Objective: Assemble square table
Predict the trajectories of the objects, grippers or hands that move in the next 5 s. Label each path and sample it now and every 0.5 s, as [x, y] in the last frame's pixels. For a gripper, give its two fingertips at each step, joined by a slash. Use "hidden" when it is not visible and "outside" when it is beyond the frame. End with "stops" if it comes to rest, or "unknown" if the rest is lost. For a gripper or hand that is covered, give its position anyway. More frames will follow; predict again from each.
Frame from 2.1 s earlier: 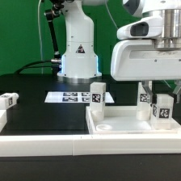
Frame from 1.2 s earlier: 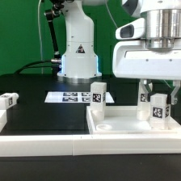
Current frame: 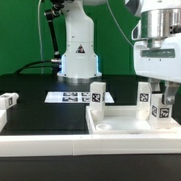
white square tabletop: [131, 123] [131, 123] [131, 123] [131, 123] [131, 123] [131, 123] [129, 122] [121, 121] stops
white table leg: [161, 113] [161, 113] [161, 113] [161, 113] [161, 113] [160, 113] [158, 113] [149, 112] stops
gripper: [159, 100]/[166, 103] [151, 100]/[177, 105] [145, 102]/[179, 104] [145, 103]/[179, 104] [145, 103]/[177, 103] [153, 103]/[168, 103] [153, 103]/[169, 104] [142, 103]/[157, 105] [131, 88]/[163, 90] [117, 77]/[149, 79] [111, 79]/[142, 81]

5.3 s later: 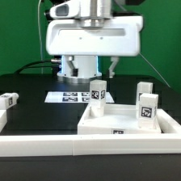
gripper: [80, 76]/[109, 77] [65, 77]/[94, 78] [26, 76]/[52, 78] [10, 76]/[35, 78] outside/[13, 79] outside/[15, 83] outside/[14, 87] outside/[11, 90] outside/[9, 93] outside/[9, 94] outside/[10, 96]

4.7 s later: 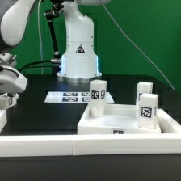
white table leg: [7, 101] [7, 101] [7, 101] [6, 100] [12, 90] [16, 82] [17, 85] [34, 85] [48, 87] [67, 86] [84, 86]
gripper: outside/[10, 95] outside/[12, 96] outside/[13, 102] outside/[6, 103] outside/[4, 100] [7, 82]/[18, 84] [6, 86]/[17, 88] [26, 81]/[38, 83] [36, 80]/[49, 82] [53, 78]/[66, 80] [74, 75]/[88, 76]

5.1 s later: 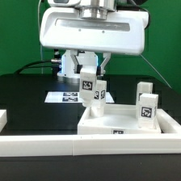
white table leg: [88, 86] [93, 87] [94, 88] [89, 89] [86, 89] [87, 90] [89, 94] [91, 98] [92, 102] [92, 104] [93, 106]
gripper: [80, 74]/[94, 75] [87, 75]/[102, 76] [88, 74]/[103, 75] [81, 72]/[96, 74] [76, 74]/[91, 75] [81, 76]/[96, 76] [83, 77]/[98, 78] [86, 85]/[101, 86] [86, 88]/[100, 89] [85, 93]/[100, 94] [85, 93]/[100, 94]

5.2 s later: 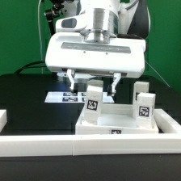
white square tabletop: [117, 120] [117, 120] [117, 120] [117, 120] [117, 120] [117, 120] [118, 120] [119, 120] [118, 118] [107, 118] [104, 118]
white table leg: [95, 98] [95, 98] [95, 98] [95, 98] [95, 98] [95, 98] [95, 98] [93, 98] [86, 98] [74, 101] [71, 102]
white table leg: [141, 100] [141, 100] [141, 100] [141, 100] [141, 100] [141, 100] [141, 100] [138, 99] [130, 97] [107, 95] [102, 94]
white table leg: [145, 112] [145, 112] [145, 112] [145, 112] [145, 112] [145, 112] [146, 112] [147, 111] [150, 108] [143, 102] [139, 101]
white table leg: [93, 106] [93, 106] [93, 106] [93, 106] [93, 106] [92, 107] [91, 107] [93, 107] [98, 107] [107, 108] [112, 109]
gripper: [78, 92]/[107, 95] [74, 89]/[107, 91] [77, 83]/[110, 85] [75, 89]/[108, 90] [76, 92]/[109, 93] [79, 92]/[104, 93] [84, 92]/[99, 93] [86, 92]/[100, 94] [95, 93]/[104, 95] [105, 93]/[109, 96] [107, 93]/[113, 98]

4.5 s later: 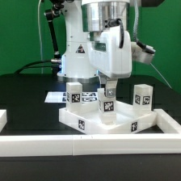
white square tabletop: [107, 118] [104, 118] [104, 118] [104, 118] [104, 118] [104, 118] [104, 118] [102, 118] [98, 119] [96, 119] [96, 120]
white table leg: [74, 101] [71, 102] [71, 102] [71, 102] [71, 102] [71, 102] [71, 102] [70, 103] [69, 107] [69, 110] [70, 110]
white table leg: [107, 95] [102, 94] [102, 94] [102, 94] [102, 94] [102, 94] [102, 94] [97, 94] [83, 96] [76, 97] [75, 98]
white table leg: [143, 102] [139, 101] [139, 101] [139, 101] [139, 101] [139, 101] [139, 101] [137, 100] [128, 98] [122, 98] [120, 98]
white table leg: [107, 108] [112, 109] [113, 109] [113, 109] [113, 109] [113, 109] [110, 109] [112, 109] [118, 109] [124, 109] [125, 109]
gripper: [105, 93]/[109, 96] [107, 93]/[113, 98] [103, 94]/[122, 100] [100, 96]/[129, 99] [97, 98]/[129, 98] [101, 98]/[123, 98] [104, 98]/[119, 98] [108, 98]/[121, 99] [116, 97]/[124, 100] [124, 97]/[126, 100] [122, 96]/[129, 102]

